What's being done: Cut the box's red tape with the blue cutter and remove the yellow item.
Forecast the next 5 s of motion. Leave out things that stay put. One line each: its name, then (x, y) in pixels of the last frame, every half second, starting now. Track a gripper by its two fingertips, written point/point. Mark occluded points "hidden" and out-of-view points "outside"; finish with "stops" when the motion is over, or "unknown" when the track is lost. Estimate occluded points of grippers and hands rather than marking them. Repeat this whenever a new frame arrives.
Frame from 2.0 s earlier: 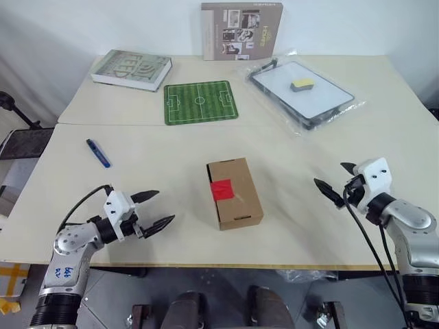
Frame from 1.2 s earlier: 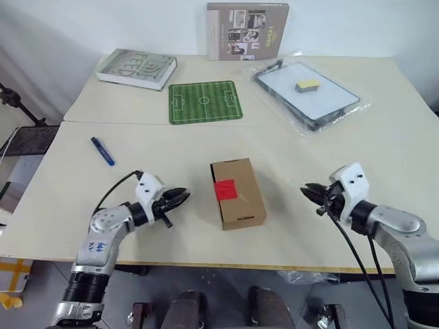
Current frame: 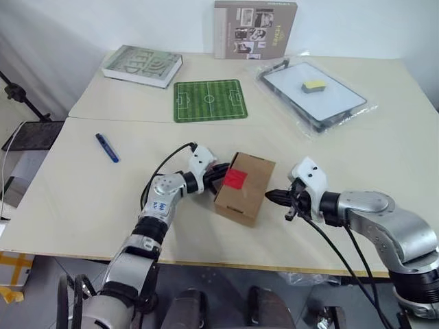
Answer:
cardboard box with red tape: (244, 189) (238, 186) (241, 186) (252, 187) (256, 196) (260, 204) (262, 208) (261, 208) stops
blue cutter: (107, 148) (93, 153) (97, 151) (101, 149) (104, 148) (108, 147) (108, 146) (106, 146) hidden hidden hidden
left gripper: (231, 164)/(233, 168) (193, 185)/(194, 187) (212, 233)/(213, 235) (217, 193)/(218, 195) (223, 188)/(224, 190) (229, 183)/(231, 186) (208, 171)/(220, 173) (144, 144)/(185, 145) (81, 121)/(140, 115) (92, 160)/(121, 147) (98, 155)/(112, 151)
right gripper: (265, 193)/(265, 195) (298, 170)/(298, 172) (265, 141)/(265, 143) (279, 167)/(279, 169) (285, 189)/(285, 192) (292, 212)/(291, 215) (295, 206)/(291, 212) (290, 166)/(279, 182) (286, 134)/(270, 158) stops

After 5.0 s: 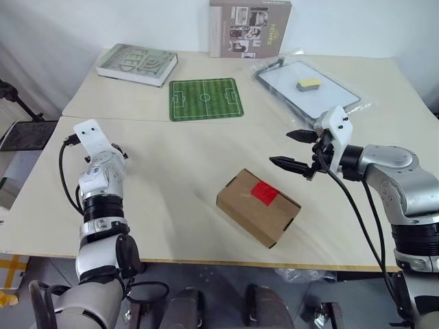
cardboard box with red tape: (258, 208) (257, 208) (257, 208) (257, 208) (255, 208) (255, 208) (255, 208) (248, 208) (245, 208) (250, 206) (257, 203)
blue cutter: hidden hidden hidden (127, 169) (148, 197) (173, 226) (171, 226) (168, 228) (165, 229) (167, 229) (169, 229)
left gripper: (98, 154)/(112, 151) (105, 162)/(110, 161) (112, 171)/(117, 171) (120, 180)/(125, 182) (137, 204)/(140, 208) (157, 227)/(159, 234) (159, 226)/(162, 233) (156, 228)/(159, 235) stops
right gripper: (286, 134)/(269, 158) (284, 136)/(267, 160) (277, 138)/(261, 163) (271, 140)/(256, 166) (242, 165)/(233, 186) (202, 201)/(202, 214) (190, 212)/(190, 220) (184, 216)/(184, 223) (181, 217)/(183, 224) (183, 216)/(185, 223) (186, 216)/(187, 223)

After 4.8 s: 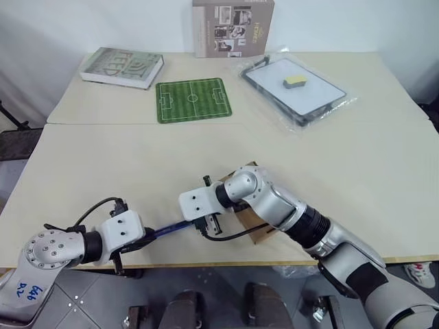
blue cutter: (168, 229) (170, 229) (170, 229) (170, 229) (171, 214) (173, 196) (183, 179) (189, 172) (194, 168) (199, 164) (205, 152)
left gripper: (155, 230)/(157, 236) (156, 230)/(158, 236) (156, 230)/(158, 236) (156, 230)/(158, 236) (157, 216)/(160, 222) (158, 199)/(162, 205) (171, 180)/(174, 187) (179, 171)/(183, 178) (182, 169)/(186, 176) (185, 165)/(189, 173) (161, 150)/(178, 167)
right gripper: (185, 216)/(186, 223) (187, 216)/(188, 223) (180, 220)/(181, 226) (171, 224)/(173, 230) (183, 201)/(183, 210) (202, 169)/(199, 184) (198, 166)/(195, 178) (185, 170)/(186, 175) (189, 167)/(190, 170) (194, 163)/(195, 166) (203, 150)/(204, 153)

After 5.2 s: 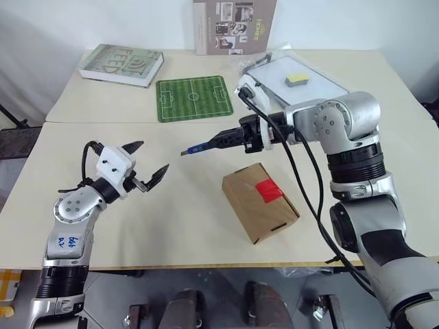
cardboard box with red tape: (260, 203) (263, 203) (267, 203) (270, 204) stops
blue cutter: (208, 146) (237, 148) (268, 155) (297, 166) (301, 171) (303, 172) (301, 171) (298, 171) (302, 175) (302, 184) (302, 186)
left gripper: (144, 142)/(169, 164) (180, 155)/(198, 171) (221, 168)/(230, 177) (256, 179)/(257, 182) (258, 182)/(259, 184) (257, 182)/(259, 185) (253, 181)/(255, 184) stops
right gripper: (208, 142)/(209, 145) (238, 144)/(239, 148) (271, 152)/(271, 156) (298, 162)/(298, 167) (303, 168)/(302, 173) (304, 169)/(303, 174) (302, 168)/(301, 173) (299, 167)/(298, 172) (304, 172)/(303, 177) (304, 181)/(303, 186) (303, 183)/(303, 188)

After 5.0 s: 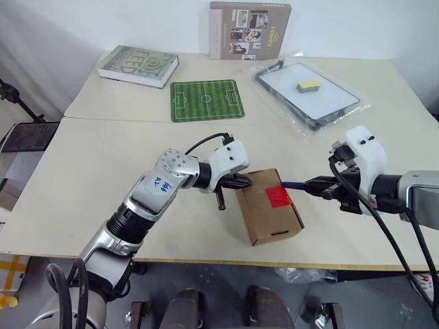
cardboard box with red tape: (270, 206) (269, 209) (268, 211) (267, 213) (264, 214) (262, 214) (259, 214) (258, 213) (254, 211) (255, 205) (259, 203)
blue cutter: (302, 186) (305, 192) (307, 196) (306, 199) (304, 210) (304, 206) (302, 184) (293, 186) (274, 177) (261, 162) (258, 140)
left gripper: (250, 181)/(252, 184) (253, 181)/(254, 184) (254, 182)/(256, 185) (255, 184)/(257, 187) (256, 185)/(257, 188) (256, 184)/(258, 187) (254, 181)/(256, 184) (251, 178)/(253, 181) (242, 176)/(243, 179) (235, 181)/(236, 183) (237, 186)/(238, 188)
right gripper: (303, 183)/(303, 188) (309, 189)/(307, 194) (311, 193)/(307, 198) (311, 197)/(306, 202) (312, 221)/(304, 227) (313, 216)/(305, 223) (314, 191)/(307, 196) (300, 193)/(294, 197) (276, 185)/(272, 187) (265, 168)/(260, 171) (261, 147)/(257, 150)

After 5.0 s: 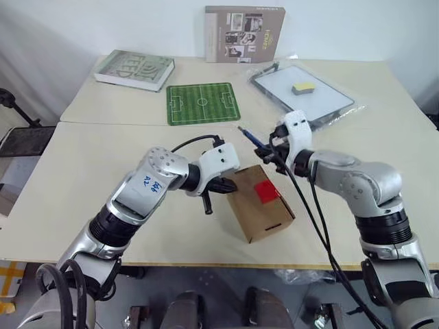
blue cutter: (255, 141) (296, 127) (314, 151) (300, 161) (286, 168) (287, 172) (289, 176) (291, 179) (293, 183) (295, 188) (298, 191)
left gripper: (236, 186)/(237, 189) (248, 173)/(249, 175) (259, 171)/(261, 173) (256, 172)/(258, 175) (255, 173)/(256, 176) (255, 173)/(256, 176) (255, 174)/(256, 177) (256, 174)/(258, 177) (257, 175)/(258, 177) (257, 176)/(259, 179) (259, 178)/(261, 180)
right gripper: (259, 147)/(254, 151) (302, 136)/(296, 141) (325, 158)/(318, 164) (311, 168)/(303, 174) (296, 174)/(288, 180) (298, 179)/(290, 185) (300, 183)/(292, 190) (302, 186)/(295, 193) (304, 188)/(297, 197) (306, 192)/(299, 201) (310, 194)/(303, 204)

